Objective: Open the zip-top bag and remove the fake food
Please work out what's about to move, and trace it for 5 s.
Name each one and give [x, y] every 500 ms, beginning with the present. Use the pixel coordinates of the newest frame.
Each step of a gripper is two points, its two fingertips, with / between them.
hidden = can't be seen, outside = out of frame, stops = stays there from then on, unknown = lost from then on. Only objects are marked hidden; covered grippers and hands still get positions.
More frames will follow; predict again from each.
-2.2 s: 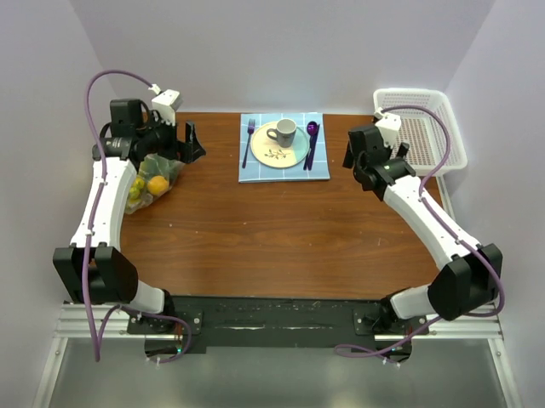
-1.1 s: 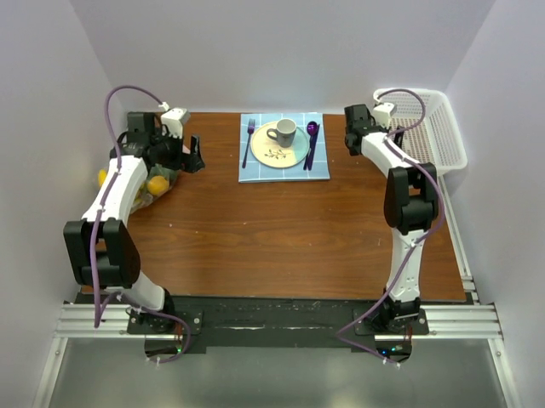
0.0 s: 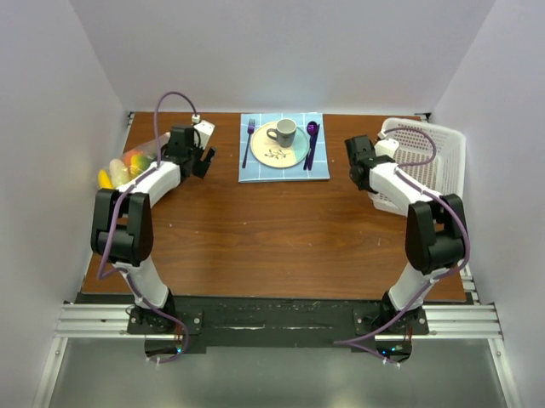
white plastic basket: [417, 168] [374, 202] [335, 227] [299, 238] [299, 238] [299, 238] [312, 234] [317, 234] stops
clear zip-top bag of fake food: [139, 171] [139, 171] [145, 175] [163, 184] [170, 191] [177, 198] [192, 203] [216, 215] [218, 230] [217, 243] [218, 240]
green toy cucumber: hidden hidden hidden hidden hidden [201, 193] [215, 201] [232, 220] [227, 244] [233, 254] [235, 251]
dark green toy avocado: hidden hidden hidden hidden hidden [187, 184] [198, 188] [219, 203] [222, 223] [226, 232] [228, 229]
robot's left gripper: [176, 156]/[199, 167] [185, 158]/[185, 158] [184, 161]/[184, 161] [178, 167]/[178, 167] [178, 171]/[178, 171] [183, 169]/[183, 169] [189, 163]/[189, 163] [198, 179]/[198, 179] [203, 202]/[203, 202] [208, 208]/[208, 208] [210, 209]/[210, 209]
robot's right gripper: [368, 184]/[375, 187] [322, 230]/[327, 230] [292, 275]/[296, 274] [267, 273]/[292, 259] [320, 216]/[330, 215] [304, 222]/[304, 222] [341, 232]/[341, 232] [290, 183]/[312, 181] [262, 205]/[275, 181] [269, 228]/[274, 200] [260, 235]/[261, 212]

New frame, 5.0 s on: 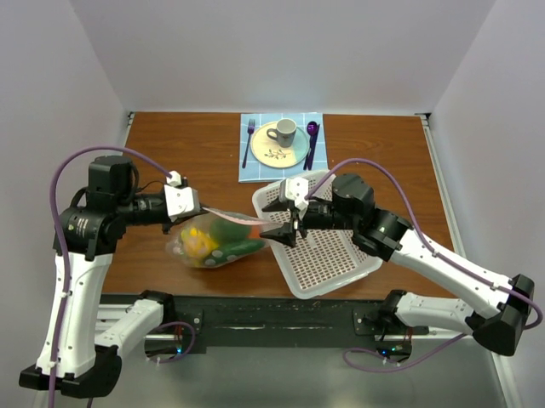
clear zip-top bag of fake food: [218, 240] [218, 243] [220, 247] [231, 250] [214, 234] [222, 226] [226, 225] [225, 228] [225, 231] [228, 239] [231, 248]
green toy cucumber: [235, 251] [236, 254] [241, 253] [249, 240] [229, 229] [231, 228] [235, 230] [233, 234] [234, 239] [240, 242] [244, 246]
dark green toy avocado: [228, 229] [228, 234] [228, 237] [226, 239] [203, 229] [207, 216] [210, 215] [209, 218] [209, 222] [214, 233] [219, 250]
robot's left gripper: [210, 209]/[210, 209] [211, 212]/[211, 212] [210, 187]/[216, 227] [215, 180]/[220, 221] [203, 184]/[215, 213] [211, 193]/[211, 195] [214, 197]/[214, 197] [213, 200]/[213, 200] [213, 202]/[213, 202] [210, 194]/[215, 219] [226, 190]/[230, 225]
robot's right gripper: [260, 234]/[262, 211] [258, 231]/[259, 220] [254, 222]/[254, 222] [232, 209]/[232, 209] [212, 197]/[212, 196] [219, 201]/[221, 192] [275, 185]/[298, 152] [266, 220]/[278, 188] [259, 214]/[263, 199] [262, 209]/[262, 209] [246, 212]/[246, 212]

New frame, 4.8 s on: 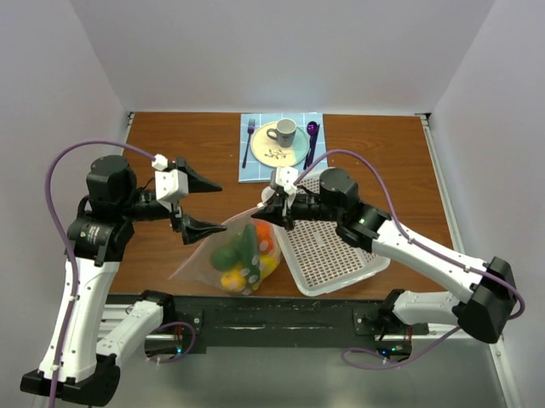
clear zip-top bag of fake food: [236, 255] [220, 233] [216, 240] [216, 238] [215, 238] [215, 232] [219, 220] [227, 211] [235, 202] [237, 196] [234, 206]
green toy cucumber: [250, 253] [232, 231] [225, 237] [223, 236] [222, 235] [222, 228] [230, 216] [239, 209] [247, 203] [248, 200] [242, 208]
dark green toy avocado: [224, 258] [210, 234] [203, 241] [201, 239] [200, 238] [201, 231] [208, 221] [216, 213] [224, 204] [226, 199] [222, 210]
robot's left gripper: [222, 189]/[227, 226] [228, 182]/[233, 208] [227, 178]/[233, 196] [228, 184]/[232, 198] [230, 187]/[232, 191] [226, 181]/[227, 184] [219, 184]/[220, 186] [199, 187]/[200, 189] [184, 187]/[186, 189] [199, 181]/[201, 183] [212, 188]/[213, 190]
robot's right gripper: [252, 213]/[252, 213] [229, 198]/[229, 198] [223, 203]/[223, 203] [222, 202]/[222, 202] [221, 202]/[221, 202] [223, 195]/[223, 195] [237, 181]/[237, 181] [253, 168]/[253, 168] [272, 167]/[272, 167] [263, 172]/[278, 160] [237, 175]/[244, 167]

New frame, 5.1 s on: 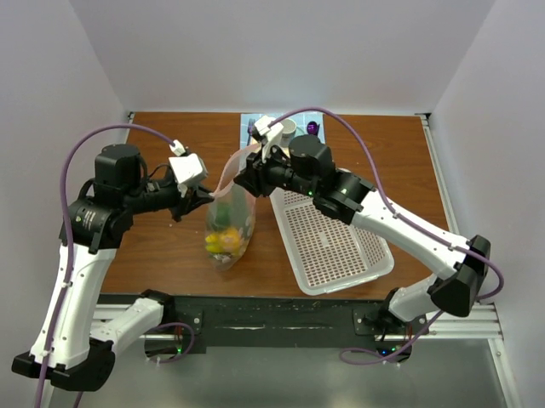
clear zip-top bag of fake food: [232, 211] [232, 217] [234, 224] [237, 226] [237, 226] [236, 228] [238, 232] [240, 247] [238, 258] [237, 259] [232, 258]
green toy cucumber: [239, 211] [242, 212] [246, 221] [250, 225] [249, 227] [248, 231] [246, 238] [249, 255] [248, 276] [247, 281] [244, 280]
dark green toy avocado: [221, 214] [222, 220] [224, 224] [229, 226] [229, 225] [229, 225] [233, 228] [235, 230] [239, 245] [239, 264] [229, 282]
robot's left gripper: [213, 194]/[214, 196] [215, 204]/[216, 206] [214, 208]/[214, 210] [214, 210]/[215, 212] [216, 208]/[217, 211] [216, 206]/[217, 209] [215, 199]/[220, 220] [203, 183]/[217, 204] [202, 214]/[213, 226] [210, 224]/[219, 238] [206, 231]/[206, 231]
robot's right gripper: [235, 178]/[241, 172] [230, 155]/[236, 150] [232, 182]/[240, 174] [244, 178]/[257, 166] [241, 190]/[241, 190] [241, 205]/[241, 205] [243, 230]/[254, 220] [244, 266]/[260, 247] [246, 296]/[261, 267] [242, 293]/[257, 266] [245, 282]/[251, 273]

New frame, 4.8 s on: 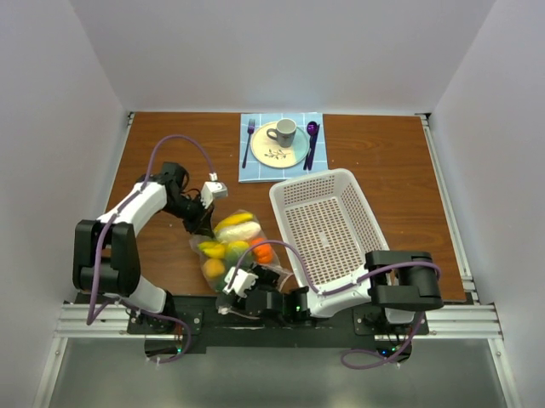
clear zip-top bag of fake food: [236, 258] [227, 257] [222, 254] [218, 249] [212, 250] [208, 247] [217, 235] [219, 234] [216, 236] [205, 244] [204, 248]
green toy cucumber: [246, 280] [241, 278] [239, 274] [235, 268] [231, 265] [241, 261] [299, 224] hidden hidden [316, 250] [316, 250]
dark green toy avocado: [235, 276] [221, 288] [219, 284] [218, 276] [210, 280] [206, 272] [228, 250] [237, 257] [240, 264] [229, 267] [222, 270]
robot's left gripper: [214, 235]/[214, 235] [190, 225]/[190, 225] [190, 226]/[190, 226] [189, 227]/[189, 227] [185, 223]/[185, 223] [177, 217]/[177, 217] [173, 219]/[173, 219] [180, 206]/[180, 206] [172, 211]/[172, 211] [159, 230]/[159, 230] [170, 225]/[170, 225]
robot's right gripper: [243, 289]/[255, 269] [247, 281]/[247, 281] [236, 293]/[251, 266] [235, 274]/[250, 253] [241, 279]/[243, 275] [259, 277]/[262, 272] [315, 247]/[321, 243] [314, 257]/[345, 247] [276, 257]/[306, 241] [254, 276]/[278, 255] [240, 272]/[260, 252]

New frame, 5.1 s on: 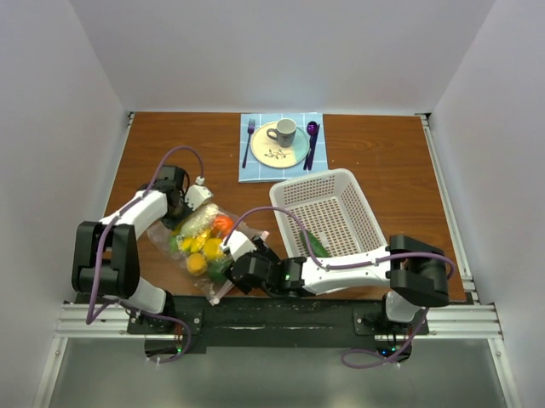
clear zip-top bag of fake food: [204, 249] [204, 249] [204, 249] [204, 247] [202, 238] [187, 228] [198, 235] [198, 242] [199, 252] stops
dark green toy avocado: [221, 270] [220, 271] [219, 273] [216, 276] [223, 274] [246, 270] hidden hidden [330, 218] [317, 219] [316, 222]
robot's left gripper: [171, 225]/[171, 225] [170, 226]/[170, 226] [172, 227]/[172, 227] [175, 228]/[175, 228] [178, 215]/[178, 215] [154, 185]/[154, 185] [171, 189]/[171, 189] [158, 209]/[158, 209] [161, 236]/[161, 236] [164, 237]/[164, 237] [169, 243]/[169, 243]
robot's right gripper: [240, 274]/[258, 255] [244, 281]/[258, 265] [229, 289]/[247, 264] [210, 287]/[226, 260] [226, 283]/[238, 266] [243, 279]/[258, 264] [288, 229]/[309, 223] [290, 234]/[319, 221] [253, 275]/[256, 270] [230, 282]/[238, 271] [215, 274]/[233, 250]

